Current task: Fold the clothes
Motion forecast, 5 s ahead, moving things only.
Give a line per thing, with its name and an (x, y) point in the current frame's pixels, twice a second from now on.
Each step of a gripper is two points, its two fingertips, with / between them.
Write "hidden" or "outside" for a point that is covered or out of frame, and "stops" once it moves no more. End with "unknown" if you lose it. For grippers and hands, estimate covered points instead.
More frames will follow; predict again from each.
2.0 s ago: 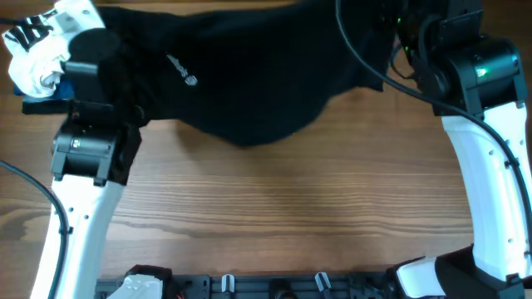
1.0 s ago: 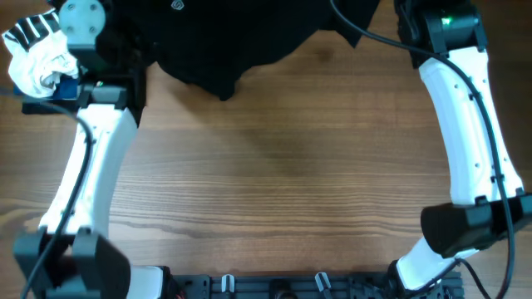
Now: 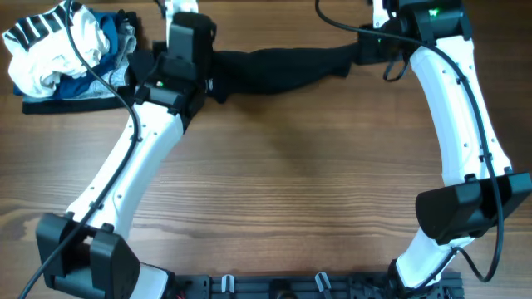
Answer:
black t-shirt: (245, 71) (254, 100) (260, 120) (266, 141) (268, 149) stops
robot's left gripper: (176, 39)/(176, 39) (157, 101)/(157, 101) (178, 157)/(178, 157) (189, 218)/(189, 218) (193, 209)/(206, 202) (183, 211)/(219, 192) (182, 163)/(218, 142) (145, 82)/(146, 82) (127, 63)/(129, 62) (145, 104)/(172, 90) (186, 95)/(213, 84)
robot's right gripper: (374, 50)/(374, 49) (353, 100)/(353, 100) (364, 169)/(364, 169) (365, 205)/(365, 205) (347, 227)/(362, 232) (333, 211)/(372, 223) (346, 115)/(388, 123) (380, 55)/(381, 55) (384, 53)/(385, 53) (378, 55)/(383, 56) (380, 54)/(385, 54)

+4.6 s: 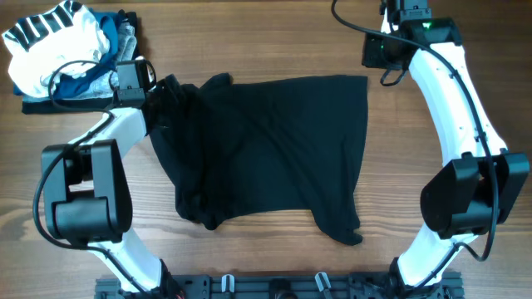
black t-shirt: (268, 149) (268, 149) (264, 147) (264, 147) (266, 147) (266, 147) (266, 147) (266, 147) (265, 147) (256, 127) (253, 127)
robot's left gripper: (152, 103)/(179, 88) (185, 99)/(210, 88) (166, 101)/(189, 88) (147, 101)/(173, 85) (171, 97)/(194, 85) (187, 93)/(187, 93) (174, 76)/(203, 61) (207, 90)/(222, 83) (210, 84)/(210, 84) (202, 48)/(203, 47) (176, 77)/(200, 66)
robot's right gripper: (375, 55)/(380, 56) (380, 56)/(385, 56) (381, 59)/(385, 59) (381, 61)/(385, 61) (381, 64)/(384, 64) (383, 68)/(383, 68) (380, 69)/(382, 69) (376, 77)/(377, 77) (377, 76)/(377, 76) (377, 76)/(377, 76) (364, 65)/(385, 65)

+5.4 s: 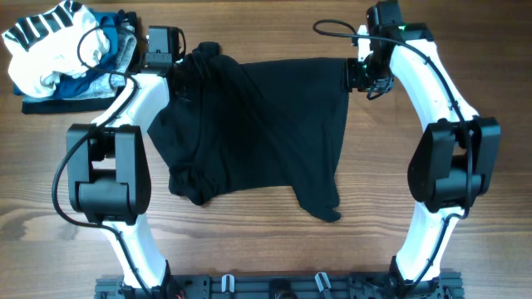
black t-shirt: (253, 127) (253, 127) (253, 127) (255, 125) (259, 120) (262, 116) (266, 112) stops
robot's left gripper: (177, 80)/(203, 69) (179, 86)/(205, 74) (180, 92)/(206, 80) (181, 90)/(205, 79) (179, 84)/(206, 72) (179, 84)/(206, 72) (176, 56)/(196, 48) (180, 61)/(206, 51) (206, 61)/(232, 51) (198, 58)/(210, 51) (191, 58)/(207, 49)
robot's right gripper: (343, 88)/(363, 88) (337, 83)/(366, 84) (335, 65)/(355, 61) (348, 49)/(348, 49) (360, 14)/(360, 14) (362, 10)/(379, 6) (340, 46)/(376, 38) (323, 50)/(361, 38) (314, 57)/(352, 43) (315, 55)/(354, 40) (316, 61)/(354, 46)

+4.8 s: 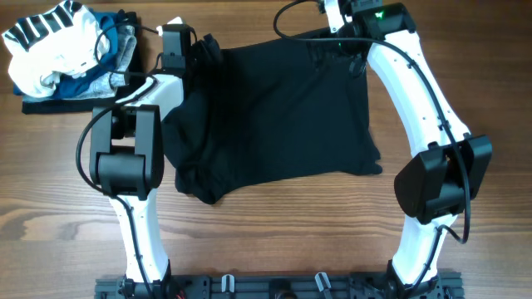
black t-shirt: (268, 113) (268, 113) (268, 113) (268, 112) (268, 112) (265, 111) (250, 94) (244, 88) stops
robot's left gripper: (186, 59)/(215, 44) (186, 57)/(213, 40) (187, 61)/(197, 53) (192, 62)/(212, 56) (186, 71)/(187, 70) (186, 66)/(186, 66) (175, 9)/(178, 7) (191, 50)/(224, 41) (195, 93)/(203, 92) (197, 151)/(203, 150) (191, 153)/(207, 150)
robot's right gripper: (315, 55)/(354, 40) (313, 63)/(351, 48) (313, 64)/(351, 50) (313, 64)/(351, 50) (313, 65)/(351, 51) (313, 66)/(351, 51) (313, 66)/(351, 51) (316, 62)/(355, 47) (334, 69)/(377, 60) (323, 124)/(362, 119) (311, 153)/(346, 150)

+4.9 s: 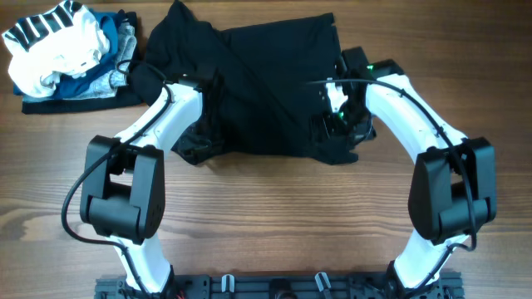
black t-shirt: (244, 89) (244, 89) (244, 89) (244, 89) (244, 89) (244, 85) (244, 78) (260, 112) (259, 120) stops
robot's left gripper: (192, 154)/(208, 151) (186, 149)/(205, 145) (186, 148)/(209, 142) (191, 143)/(211, 138) (213, 136)/(213, 136) (208, 110)/(208, 110) (197, 112)/(197, 112) (189, 173)/(189, 173) (193, 182)/(193, 182) (188, 191)/(229, 180) (201, 208)/(237, 194)
robot's right gripper: (312, 144)/(348, 141) (306, 168)/(342, 163) (336, 160)/(373, 165) (336, 158)/(354, 163) (343, 159)/(343, 159) (351, 143)/(352, 144) (366, 130)/(367, 130) (380, 161)/(381, 161) (361, 165)/(361, 165) (387, 157)/(395, 161) (370, 160)/(378, 163)

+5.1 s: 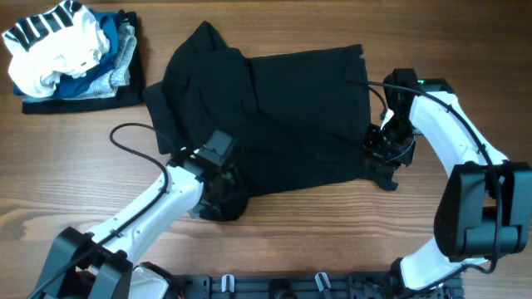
black t-shirt: (258, 124) (258, 124) (260, 125) (259, 122) (260, 121) (262, 120) (261, 106) (261, 110) stops
robot's left gripper: (200, 203)/(233, 187) (203, 191)/(214, 184) (204, 186)/(204, 186) (203, 184)/(204, 184) (197, 169)/(197, 169) (200, 166)/(200, 166) (182, 146)/(182, 146) (183, 139)/(183, 138) (182, 148)/(182, 148) (182, 149)/(182, 149) (183, 153)/(183, 153)
robot's right gripper: (365, 163)/(377, 168) (363, 163)/(367, 165) (346, 157)/(378, 175) (360, 164)/(361, 164) (376, 162)/(377, 162) (365, 160)/(365, 160) (371, 144)/(372, 144) (367, 132)/(385, 138) (362, 187)/(370, 191) (353, 172)/(375, 181) (353, 161)/(380, 172)

